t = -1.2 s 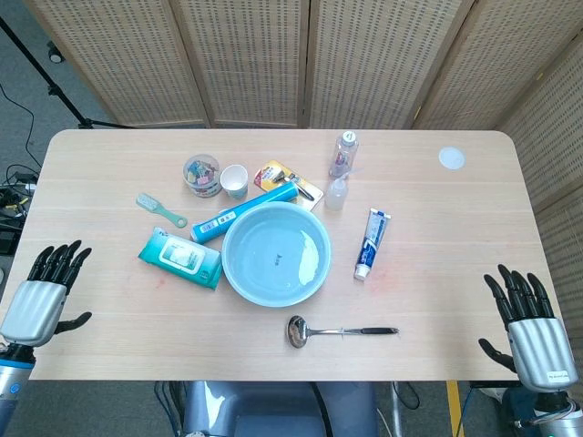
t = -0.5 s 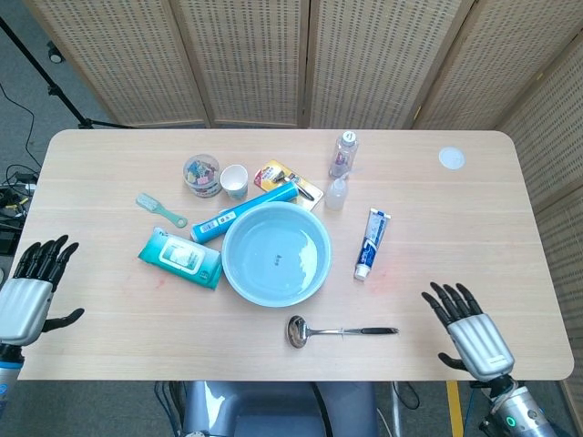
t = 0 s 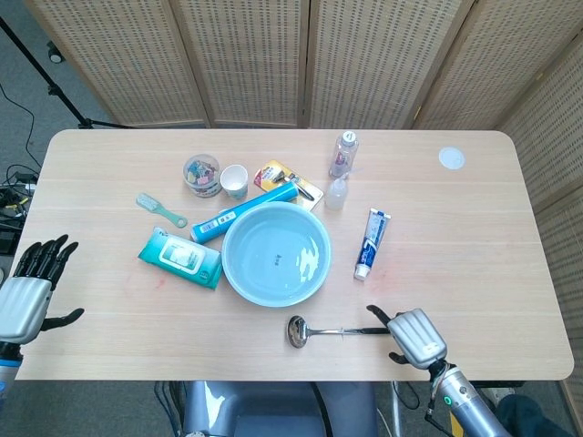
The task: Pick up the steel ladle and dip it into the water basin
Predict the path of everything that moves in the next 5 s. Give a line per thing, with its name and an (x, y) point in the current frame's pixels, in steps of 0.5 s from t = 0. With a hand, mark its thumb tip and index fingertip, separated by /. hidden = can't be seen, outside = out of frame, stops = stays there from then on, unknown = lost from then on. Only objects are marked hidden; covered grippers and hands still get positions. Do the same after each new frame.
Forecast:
steel ladle with black handle: (337, 331) (337, 331) (337, 331) (337, 331) (339, 332) (343, 332) (347, 332) (339, 311) (314, 262) (312, 235) (311, 237)
right robot hand: (390, 355)/(368, 307) (378, 351)/(362, 313) (370, 346)/(361, 320) (366, 339)/(359, 322) (367, 334)/(363, 324) (372, 330)/(368, 323) (377, 327)/(374, 321) (374, 305)/(371, 300) (350, 258)/(345, 252) (336, 234)/(333, 228) (329, 236)/(326, 228)

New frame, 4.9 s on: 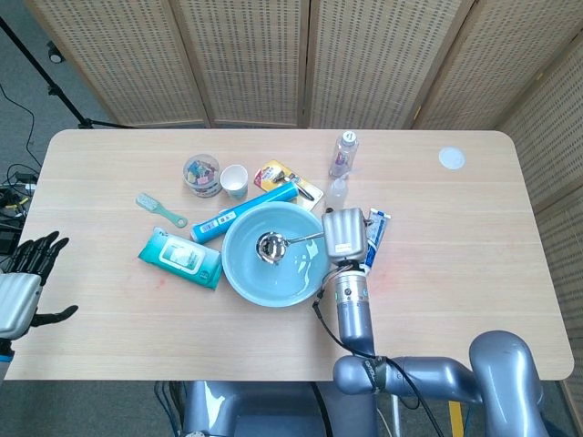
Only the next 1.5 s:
steel ladle with black handle: (312, 237) (308, 236) (309, 243) (309, 251)
right robot hand: (331, 236)/(327, 229) (324, 235)/(321, 227) (323, 240)/(318, 232) (323, 249)/(319, 240)

